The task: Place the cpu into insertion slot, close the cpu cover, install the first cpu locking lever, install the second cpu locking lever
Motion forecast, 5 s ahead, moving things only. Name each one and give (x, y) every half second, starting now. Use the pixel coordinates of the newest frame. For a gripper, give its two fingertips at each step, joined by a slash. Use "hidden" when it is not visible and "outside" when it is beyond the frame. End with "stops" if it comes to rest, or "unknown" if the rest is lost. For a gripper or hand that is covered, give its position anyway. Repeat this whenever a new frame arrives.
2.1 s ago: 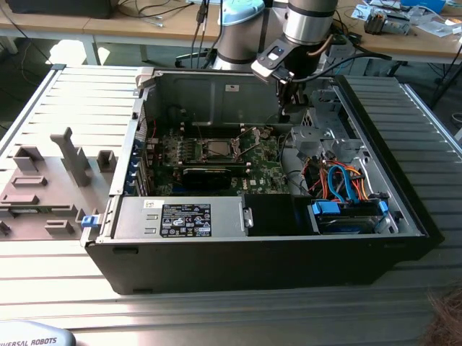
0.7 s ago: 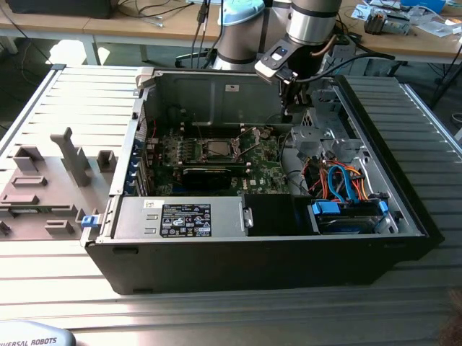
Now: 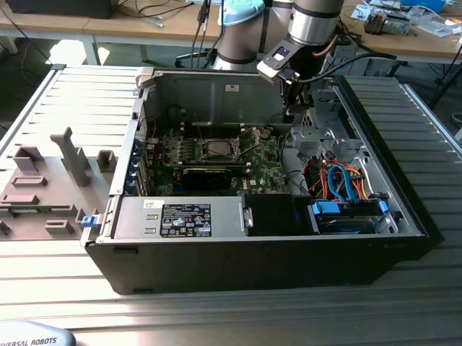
gripper: (286, 122)/(286, 121) (283, 122)/(283, 122) (278, 123)/(278, 122) (276, 123)/(275, 123) (275, 123)/(275, 123) (272, 123)/(272, 123) stops

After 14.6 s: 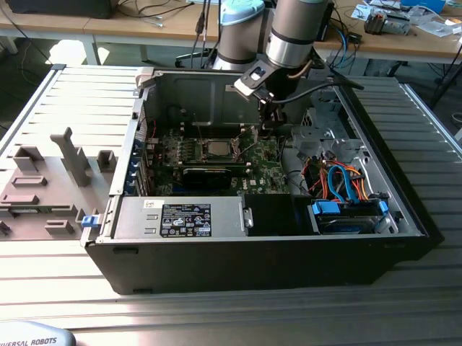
gripper: (263, 135)/(263, 135) (260, 135)/(260, 135) (259, 135)/(259, 135) (257, 135)/(257, 135) (255, 135)/(255, 135) (254, 135)/(254, 135) (252, 135)/(252, 135) (251, 135)/(250, 135) stops

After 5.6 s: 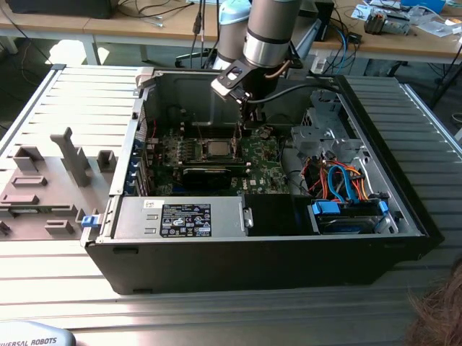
metal CPU cover: (236, 138) (235, 138) (234, 138) (225, 144) (219, 149) stops
gripper: (245, 135)/(245, 135) (244, 135)/(244, 135) (243, 135)/(243, 135) (241, 135)/(241, 135) (240, 135)/(240, 135) (239, 136)/(239, 136) (238, 136)/(238, 136) stops

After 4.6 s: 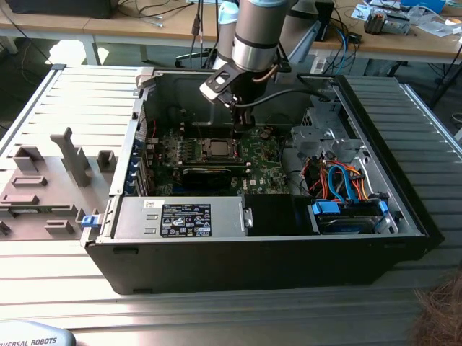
gripper: (236, 138)/(236, 138) (236, 139)/(236, 139) (235, 139)/(235, 139) (235, 140)/(235, 140) (235, 141)/(234, 140) (233, 141)/(233, 141) (232, 141)/(232, 141) (229, 142)/(229, 142) (228, 142)/(228, 142) stops

